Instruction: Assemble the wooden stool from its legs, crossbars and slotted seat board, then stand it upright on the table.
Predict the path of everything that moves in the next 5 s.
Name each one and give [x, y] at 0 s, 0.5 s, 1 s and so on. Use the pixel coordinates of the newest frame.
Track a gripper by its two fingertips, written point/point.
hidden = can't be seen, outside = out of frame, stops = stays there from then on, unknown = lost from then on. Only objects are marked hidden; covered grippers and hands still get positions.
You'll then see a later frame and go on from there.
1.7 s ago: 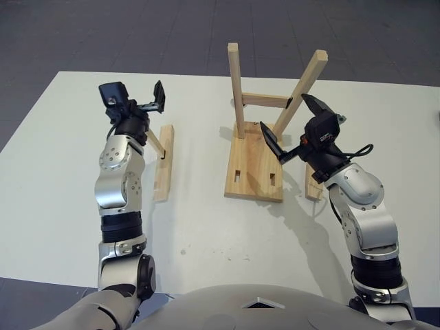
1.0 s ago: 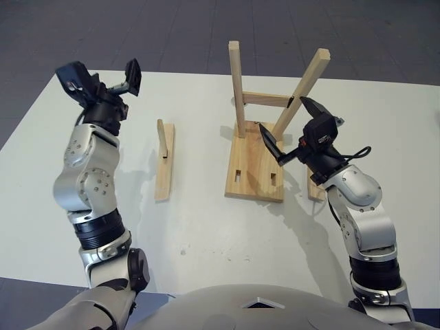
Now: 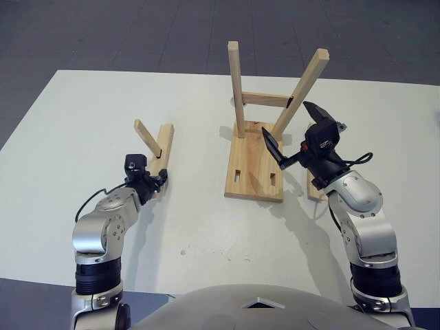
slotted seat board with two legs: [261, 137] [261, 137] [261, 137] [261, 137] [261, 137] [261, 137] [261, 138] [263, 136] [268, 134] [273, 134] [280, 138]
wooden leg with crossbar: [157, 157] [166, 63] [222, 17] [296, 37] [295, 47] [315, 56] [326, 107] [327, 134] [331, 127] [332, 134] [335, 146]
left gripper: [147, 174]/[165, 171] [151, 65]/[184, 64] [194, 21]/[227, 33] [254, 56]/[274, 84] [252, 63]/[274, 88] [221, 79]/[248, 111] [159, 73]/[199, 101] [140, 69]/[186, 91] [156, 77]/[198, 102] [164, 82]/[205, 108] [168, 87]/[209, 113]
right gripper: [262, 127]/[302, 102] [280, 58]/[314, 52] [310, 10]/[338, 13] [335, 0]/[360, 0] [332, 0]/[353, 0] [339, 16]/[359, 17] [338, 82]/[356, 81] [335, 112]/[352, 111] [336, 103]/[354, 104] [335, 113]/[354, 115] [338, 129]/[357, 131]

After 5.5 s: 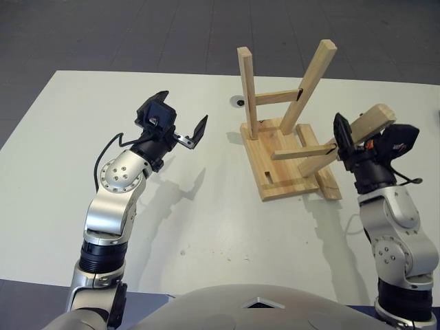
wooden leg with crossbar: [339, 142] [338, 141] [336, 139] [333, 137] [329, 136] stops
wooden leg with slot: [318, 162] [318, 162] [318, 162] [318, 162] [318, 162] [319, 161] [320, 160] [313, 99] [305, 23] [279, 22] [255, 36]
left gripper: [168, 91]/[208, 115] [170, 94]/[208, 117] [171, 97]/[209, 119] [170, 98]/[208, 119] [160, 96]/[200, 113] [156, 96]/[196, 112] [159, 98]/[199, 114] [177, 59]/[219, 69] [199, 10]/[243, 11] [199, 0]/[234, 0] [195, 0]/[220, 0]
right gripper: [338, 113]/[362, 114] [350, 79]/[376, 89] [362, 46]/[390, 64] [382, 43]/[404, 56] [349, 124]/[369, 126] [320, 175]/[341, 173] [320, 178]/[339, 175] [310, 126]/[336, 115] [298, 60]/[333, 40] [284, 69]/[316, 47] [271, 92]/[300, 69]

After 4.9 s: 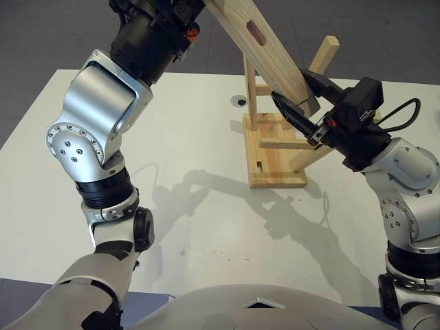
slotted seat board with two legs: [277, 126] [277, 126] [277, 126] [275, 127] [262, 135] [260, 136] [260, 136] [261, 137] stops
wooden leg with crossbar: [329, 136] [329, 136] [329, 136] [322, 138] [286, 150] [279, 152] [279, 152] [279, 153] stops
wooden leg with slot: [255, 36] [239, 31] [176, 25] [177, 81] [188, 85] [194, 97] [199, 112] [203, 121] [205, 122] stops
left gripper: [196, 0]/[221, 0] [177, 0]/[200, 0] [120, 10]/[145, 9] [149, 49]/[171, 44] [164, 52]/[185, 49] [170, 66]/[191, 62] [176, 81]/[195, 78] [181, 92]/[199, 88] [184, 93]/[202, 90] [185, 94]/[204, 91] [188, 95]/[207, 93]
right gripper: [272, 92]/[300, 69] [284, 79]/[313, 59] [344, 37]/[377, 29] [354, 91]/[403, 82] [294, 125]/[333, 105] [286, 138]/[314, 114] [291, 146]/[307, 119] [294, 151]/[303, 125] [292, 149]/[302, 130] stops

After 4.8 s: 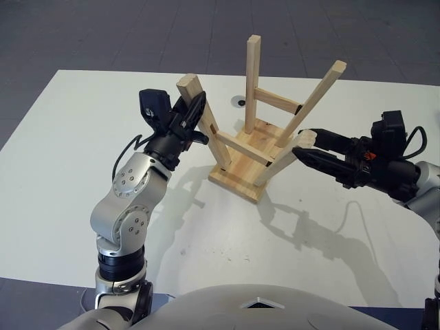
slotted seat board with two legs: [263, 139] [263, 139] [263, 140] [263, 140] [259, 142] [259, 139] [258, 133] [259, 133] [259, 135] [258, 132] [255, 133]
wooden leg with crossbar: [277, 155] [277, 156] [276, 156] [276, 157] [271, 158] [276, 155] [275, 148] [275, 149] [275, 150] [268, 147] [239, 151]
wooden leg with slot: [205, 122] [208, 124] [211, 125] [214, 127] [211, 132] [214, 131] [212, 125] [212, 125] [212, 126] [207, 121] [194, 114]
left gripper: [186, 94]/[205, 91] [191, 97]/[210, 96] [196, 101]/[214, 100] [201, 104]/[219, 104] [196, 111]/[214, 111] [203, 126]/[221, 130] [180, 74]/[212, 77] [162, 14]/[205, 12] [193, 40]/[221, 42] [136, 9]/[168, 10] [105, 26]/[140, 12]
right gripper: [291, 150]/[302, 131] [291, 150]/[301, 131] [290, 150]/[300, 131] [289, 151]/[298, 131] [280, 152]/[292, 133] [274, 149]/[288, 132] [291, 104]/[304, 89] [304, 56]/[316, 48] [273, 85]/[293, 75] [313, 69]/[339, 69] [266, 141]/[292, 122]

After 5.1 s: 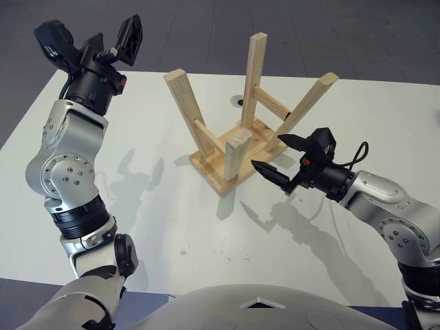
slotted seat board with two legs: [254, 134] [255, 134] [257, 132] [259, 128] [254, 130] [253, 138] [253, 136] [249, 138] [251, 146] [252, 149] [252, 150]
wooden leg with crossbar: [232, 152] [234, 152] [237, 150] [240, 143] [221, 141] [204, 149] [206, 147] [195, 143] [188, 142] stops
wooden leg with slot: [190, 113] [192, 113] [195, 111] [200, 105] [190, 100] [184, 101] [187, 98] [187, 97] [197, 97] [201, 97] [201, 98]
left gripper: [101, 33]/[137, 14] [165, 132]/[192, 147] [216, 150]/[240, 172] [228, 150]/[243, 165] [219, 151]/[230, 160] [205, 158]/[214, 168] [203, 156]/[211, 173] [185, 144]/[200, 171] [183, 144]/[200, 175] [192, 151]/[204, 176] [196, 157]/[204, 174]
right gripper: [251, 161]/[277, 136] [278, 161]/[305, 143] [282, 158]/[309, 142] [280, 158]/[308, 142] [284, 159]/[307, 144] [295, 170]/[305, 153] [295, 178]/[304, 157] [273, 172]/[291, 150] [267, 181]/[285, 157] [266, 182]/[282, 163] [265, 178]/[278, 165]

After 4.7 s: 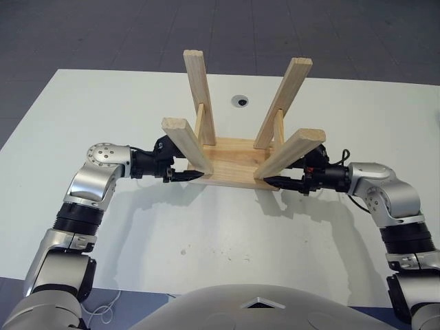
slotted seat board with two legs: [252, 149] [252, 150] [258, 154] [252, 158] [250, 159] [252, 158] [252, 159] [254, 153] [260, 126] [262, 80] [269, 69]
wooden leg with crossbar: [188, 142] [188, 143] [195, 117] [210, 107] [213, 106] [217, 105] [217, 106] [214, 102] [214, 85] [214, 71] [221, 72]
wooden leg with slot: [201, 97] [201, 99] [201, 124] [213, 142] [216, 144] [218, 144] [218, 145] [214, 146] [207, 138] [208, 116] [220, 110]
left gripper: [195, 153]/[205, 174] [197, 161]/[204, 173] [197, 154]/[203, 160] [185, 118]/[189, 117] [176, 141]/[185, 166] [184, 149]/[193, 180] [190, 153]/[198, 178] [188, 151]/[194, 166] [187, 123]/[191, 131] [189, 77]/[195, 69] [199, 63]/[207, 47]
right gripper: [263, 179]/[280, 164] [266, 178]/[277, 166] [277, 154]/[282, 154] [284, 143]/[289, 147] [292, 196]/[304, 171] [279, 210]/[297, 182] [267, 206]/[288, 187] [271, 193]/[289, 184] [285, 158]/[297, 155] [312, 77]/[312, 95] [346, 51]/[334, 84]

